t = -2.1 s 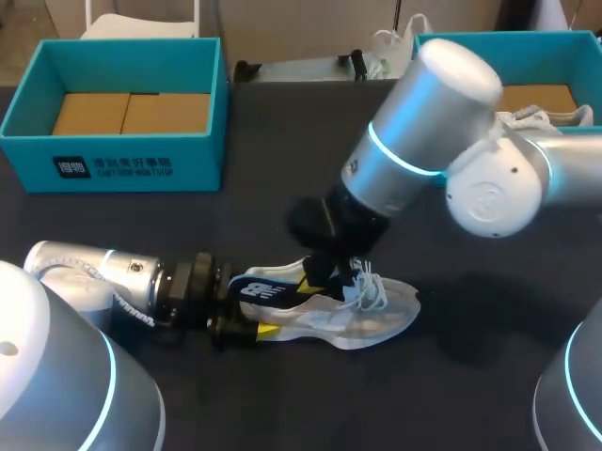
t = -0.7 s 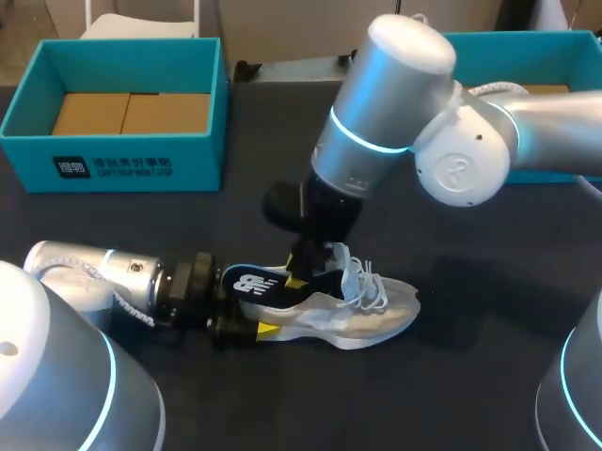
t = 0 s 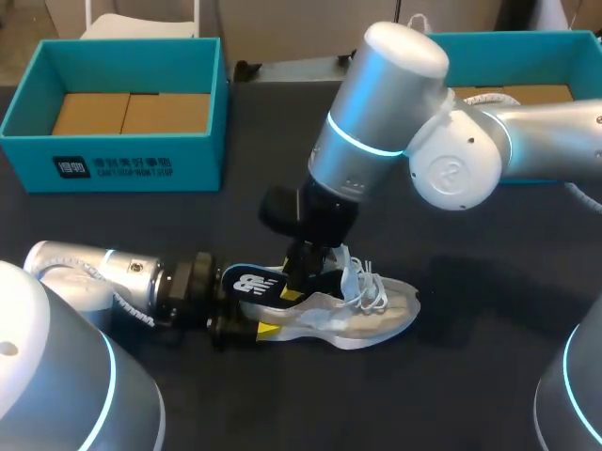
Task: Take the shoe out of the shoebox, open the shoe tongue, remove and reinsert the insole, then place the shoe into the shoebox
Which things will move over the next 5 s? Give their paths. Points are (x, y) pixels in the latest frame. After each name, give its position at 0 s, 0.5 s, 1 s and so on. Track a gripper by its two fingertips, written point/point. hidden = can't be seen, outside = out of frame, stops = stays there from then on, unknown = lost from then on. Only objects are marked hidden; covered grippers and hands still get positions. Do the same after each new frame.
black and blue insole: (300, 291) (300, 291) (300, 292) (287, 279) (277, 259) (266, 240) (252, 201) (263, 169) (286, 126) (322, 97) (368, 98)
robot's right gripper: (288, 298)/(288, 279) (287, 301)/(285, 279) (282, 303)/(282, 296) (264, 283)/(264, 282) (260, 280)/(260, 279) (237, 235)/(237, 234) (227, 210)/(227, 209) (240, 151)/(239, 149) (248, 120)/(248, 119) (310, 93)/(310, 91) (344, 78)/(343, 76)

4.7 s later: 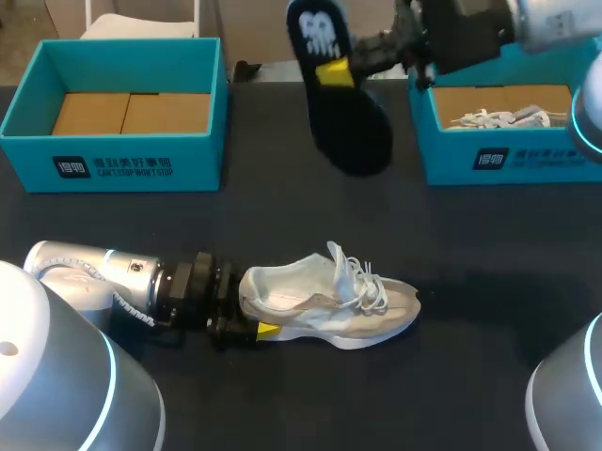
black and blue insole: (340, 91) (382, 103) (399, 112) (411, 131) (422, 152) (433, 173) (435, 178) (437, 183) stops
robot's left gripper: (284, 290)/(280, 328) (284, 290)/(280, 328) (284, 290)/(280, 328) (284, 290)/(280, 328) (284, 290)/(280, 328) (284, 290)/(280, 328) (283, 291)/(278, 330) (269, 292)/(262, 332) (253, 291)/(249, 333) (247, 295)/(244, 337) (235, 291)/(230, 331)
robot's right gripper: (319, 77)/(319, 75) (361, 85)/(361, 83) (378, 79)/(378, 78) (402, 114)/(402, 113) (413, 135)/(413, 133) (415, 144)/(414, 143) (420, 155)/(420, 154) stops

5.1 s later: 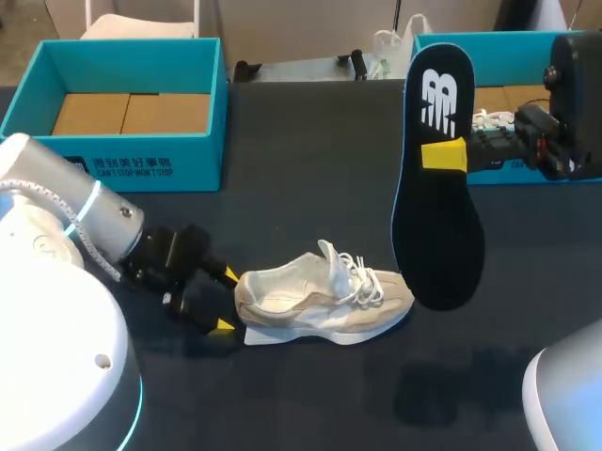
robot's left gripper: (235, 290)/(230, 330) (239, 293)/(233, 334) (234, 283)/(234, 323) (242, 274)/(242, 317) (253, 274)/(254, 318) (265, 246)/(268, 291) (290, 245)/(294, 288) (296, 264)/(301, 294) (299, 279)/(299, 281) (313, 266)/(312, 269) (304, 259)/(303, 262)

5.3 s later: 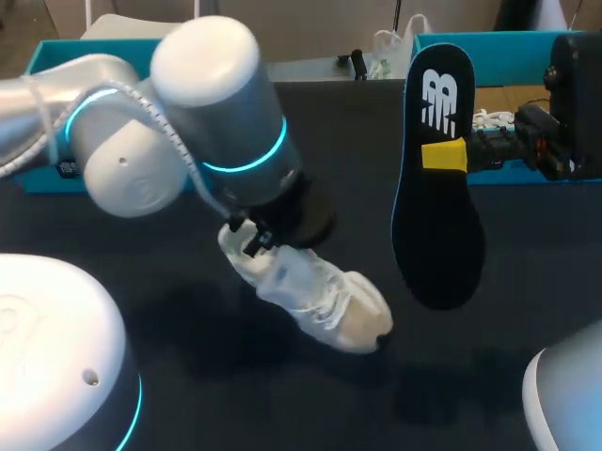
white and beige sneaker: (309, 290) (293, 296) (292, 306) (304, 315) (312, 317) (317, 315) stops
robot's left gripper: (297, 247)/(295, 249) (295, 249)/(292, 250) (301, 263)/(298, 264) (315, 276)/(312, 276) (325, 280)/(322, 280) (337, 285)/(334, 285) (358, 273)/(330, 277) (362, 216)/(316, 238) (338, 166)/(302, 200) (307, 151)/(285, 189) (283, 125)/(277, 163)

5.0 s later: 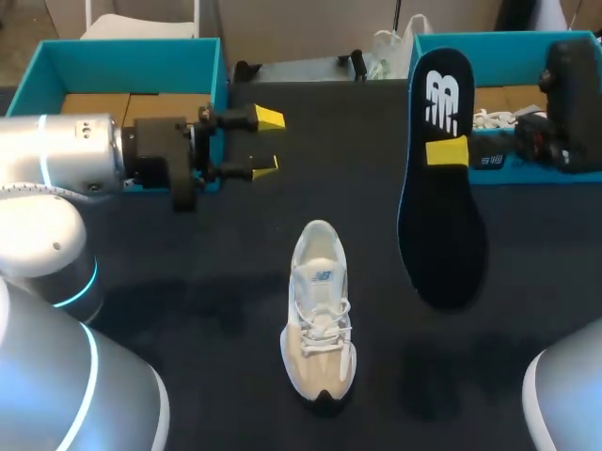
black and blue insole: (442, 186) (415, 149) (397, 139) (380, 128) (348, 130) (334, 137) (331, 143) (331, 143) (331, 141) (328, 140) (309, 139)
robot's left gripper: (283, 125)/(277, 163) (275, 114)/(278, 153) (276, 112)/(279, 152) (276, 112)/(278, 151) (276, 112)/(278, 152) (280, 112)/(283, 151) (306, 115)/(305, 152) (320, 124)/(319, 143) (325, 128)/(324, 139) (328, 131)/(328, 134) (310, 132)/(310, 135)
robot's right gripper: (427, 156)/(427, 156) (405, 116)/(405, 116) (392, 98)/(392, 98) (367, 82)/(367, 83) (331, 98)/(331, 99) (319, 102)/(319, 104) (315, 109)/(315, 110) (315, 109)/(316, 110) (316, 109)/(316, 110) (316, 108)/(316, 109) (324, 97)/(327, 125)

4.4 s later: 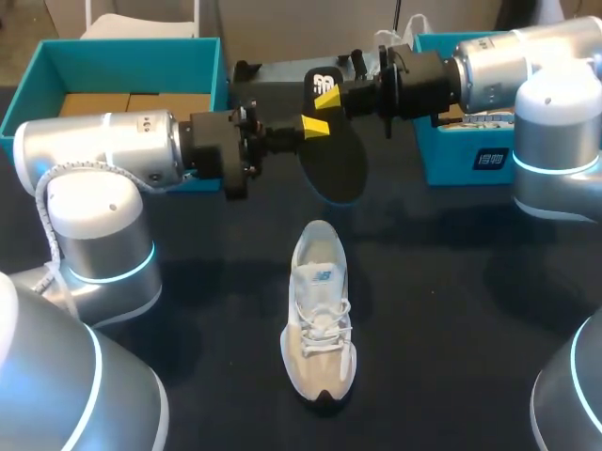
black and blue insole: (332, 140) (313, 139) (294, 138) (279, 136) (279, 127) (273, 117) (273, 131) (281, 155) (296, 171) (305, 179) (307, 180)
robot's left gripper: (327, 131)/(327, 134) (318, 131)/(318, 134) (278, 135)/(279, 139) (280, 138)/(280, 142) (279, 133)/(279, 137) (273, 123)/(273, 125) (272, 130)/(272, 130) (278, 148)/(278, 146) (293, 162)/(293, 159) (301, 163)/(301, 160) (302, 162)/(302, 160)
robot's right gripper: (316, 108)/(316, 109) (320, 97)/(322, 119) (341, 93)/(346, 140) (342, 95)/(347, 141) (342, 95)/(347, 141) (342, 95)/(347, 141) (342, 95)/(347, 141) (342, 95)/(347, 141) (340, 105)/(350, 148) (326, 97)/(354, 134) (304, 88)/(349, 121)

